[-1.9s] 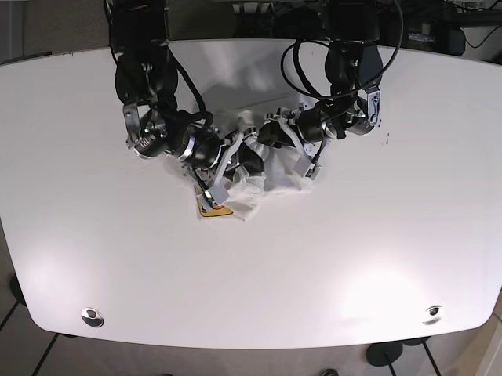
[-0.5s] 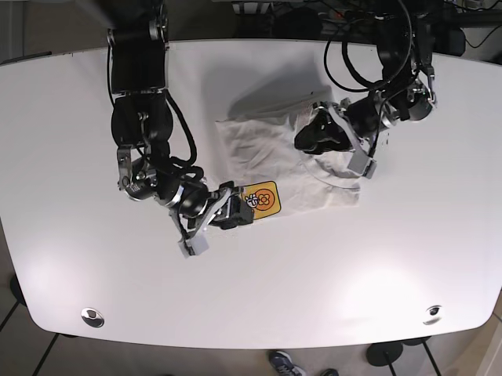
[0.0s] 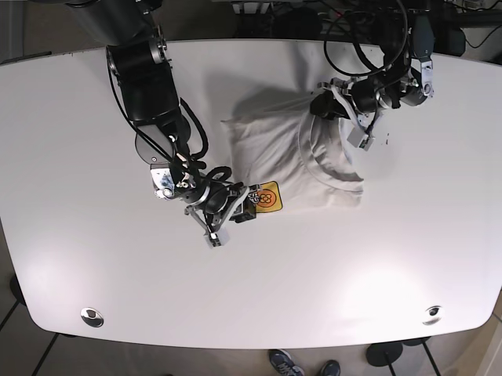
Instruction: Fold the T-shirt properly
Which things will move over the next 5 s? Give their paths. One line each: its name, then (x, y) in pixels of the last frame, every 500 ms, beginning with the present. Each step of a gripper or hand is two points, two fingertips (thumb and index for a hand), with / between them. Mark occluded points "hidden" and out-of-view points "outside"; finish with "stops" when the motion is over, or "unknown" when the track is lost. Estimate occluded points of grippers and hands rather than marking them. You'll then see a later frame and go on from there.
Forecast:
white T-shirt with yellow patch: (294, 157) (274, 199) (287, 202) (292, 205) (477, 158) (483, 152) (488, 145) (489, 144) (483, 216) (480, 299) hidden
grey T-shirt with black lettering: hidden hidden hidden hidden hidden hidden (289, 239) (289, 239) (289, 239) (240, 295) (273, 306)
human hand: outside outside outside outside outside outside (421, 362)/(428, 350) (479, 274)/(483, 252) (489, 280)/(495, 259) (485, 336)/(496, 321) outside
robot's left gripper: (324, 123)/(317, 120) (331, 209)/(324, 207) (345, 252)/(319, 250) (299, 221)/(273, 210) (492, 168)/(470, 167) outside/(497, 175) (398, 225)/(372, 207) (372, 199)/(340, 182) (392, 188)/(366, 178) (377, 190)/(351, 181) (376, 192)/(349, 183)
robot's right gripper: (249, 217)/(242, 218) (210, 187)/(203, 188) (270, 144)/(263, 147) (227, 167)/(220, 168) (228, 183)/(221, 185) (226, 185)/(219, 188) (208, 169)/(200, 172) (245, 217)/(204, 228) (275, 224)/(270, 225) (240, 325)/(237, 327) outside

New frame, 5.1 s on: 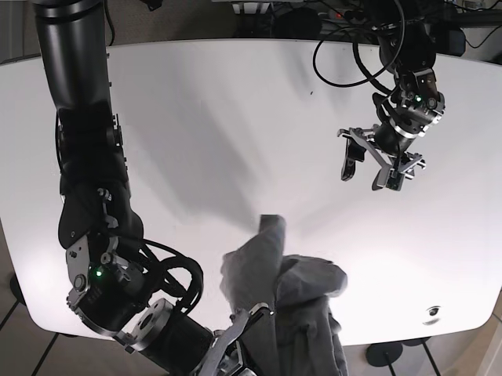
grey T-shirt with black lettering: (284, 305) (279, 269) (275, 232) (270, 202) (266, 202) (281, 211) (277, 264) (266, 298) (254, 293) (243, 291) (266, 305)
robot's left gripper: (375, 195)/(348, 185) (377, 199)/(350, 191) (454, 187)/(427, 182) (459, 174)/(433, 170) (454, 173)/(428, 170) (452, 173)/(426, 169) (430, 186)/(402, 179) (389, 230)/(361, 221) (336, 243)/(307, 237) (312, 252)/(285, 248) (376, 277)/(375, 277)
robot's right gripper: outside (248, 195)/(245, 196) (235, 154)/(198, 166) (327, 167)/(299, 201) (303, 162)/(284, 195) (298, 186)/(295, 189) (268, 367)/(263, 369) outside outside outside outside

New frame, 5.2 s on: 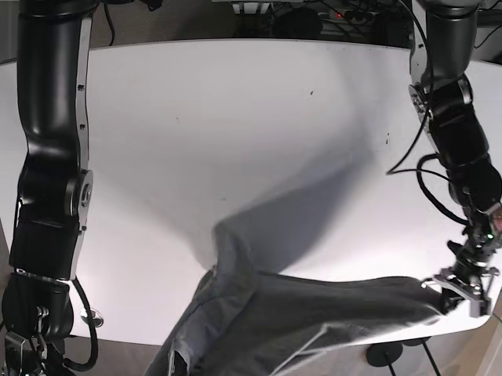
grey T-shirt with black lettering: (278, 312) (278, 268) (314, 171) (318, 146) (320, 135) (320, 135) (320, 135) (333, 157) (301, 242) (259, 309) (290, 209)
robot's left gripper: (449, 318)/(448, 318) (478, 266)/(477, 266) (489, 148)/(488, 148) outside/(490, 108) (451, 213)/(424, 206) (385, 255)/(360, 254) (360, 237)/(339, 230) (395, 270)/(393, 269) outside (499, 348)/(497, 348) (469, 181)/(467, 180)
robot's right gripper: outside (109, 315)/(106, 315) (131, 152)/(128, 151) (147, 124)/(133, 121) (137, 130)/(111, 124) (147, 109)/(145, 109) (145, 114)/(143, 114) (139, 140)/(137, 139) (84, 335)/(81, 335) (91, 333)/(88, 334) (119, 124)/(117, 124)

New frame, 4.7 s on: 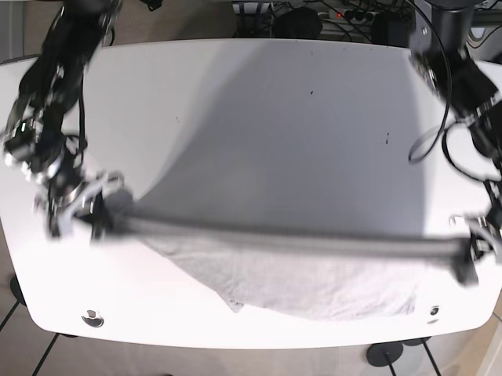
grey T-shirt with black lettering: (292, 262) (289, 174) (289, 168) (289, 161) (289, 159) (277, 151) (268, 145) (268, 145) (269, 145) (268, 146) (266, 150)
robot's left gripper: (480, 272)/(478, 271) (464, 159)/(463, 159) (468, 125)/(466, 125) outside/(476, 139) (479, 93)/(458, 92) (476, 93)/(473, 93) (471, 115)/(446, 109) (456, 221)/(430, 217) (451, 253)/(425, 253) (451, 225)/(422, 233) (418, 229)/(413, 230)
robot's right gripper: (104, 233)/(101, 234) (122, 102)/(120, 102) (124, 117)/(122, 117) (126, 110)/(98, 111) (144, 81)/(122, 82) (114, 73)/(112, 73) (97, 80)/(66, 80) (126, 196)/(94, 202) (153, 212)/(125, 215) (143, 212)/(141, 212) (149, 212)/(147, 212)

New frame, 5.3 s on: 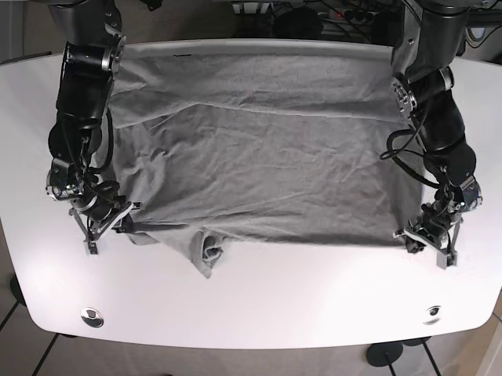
grey T-shirt with black lettering: (265, 153) (267, 135) (269, 117) (271, 103) (271, 103) (270, 103) (267, 102) (268, 108) (272, 141) (274, 147) (273, 146)
robot's left gripper: (418, 252)/(417, 253) (429, 203)/(428, 203) (443, 148)/(442, 148) (446, 164)/(421, 155) (430, 134)/(407, 125) (430, 134)/(407, 126) (427, 135)/(404, 127) (429, 136)/(405, 127) (437, 138)/(415, 136) (470, 147)/(445, 151) (444, 139)/(424, 141)
robot's right gripper: (129, 229)/(126, 229) (104, 163)/(101, 164) (102, 109)/(99, 110) (158, 126)/(120, 136) (202, 149)/(172, 159) (174, 148)/(172, 149) (127, 92)/(117, 91) (160, 110)/(142, 113) (146, 139)/(144, 140) (138, 145)/(136, 145) (138, 141)/(136, 141)

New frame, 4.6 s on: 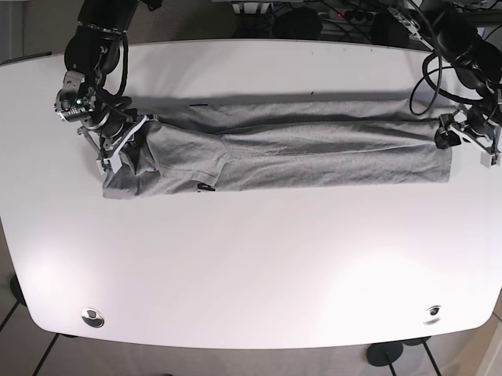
grey T-shirt with black lettering: (275, 146) (273, 146) (243, 150) (231, 149) (231, 147) (231, 147) (233, 147) (234, 153) (234, 157) (234, 161) (235, 162)
robot's left gripper: (466, 138)/(442, 143) (432, 141)/(427, 141) (346, 163)/(343, 162) (288, 168)/(269, 157) (299, 190)/(275, 174) (348, 157)/(346, 156) (348, 153)/(346, 152) (328, 152)/(325, 152) (290, 161)/(288, 160) (290, 161)/(287, 161) (396, 179)/(394, 179)
robot's right gripper: (138, 143)/(136, 143) (138, 142)/(136, 142) (137, 142)/(135, 142) (141, 143)/(139, 143) (137, 160)/(134, 160) (105, 159)/(84, 142) (154, 167)/(135, 158) (146, 177)/(143, 177) (241, 175)/(237, 177) (273, 170)/(240, 183) (255, 167)/(222, 176)

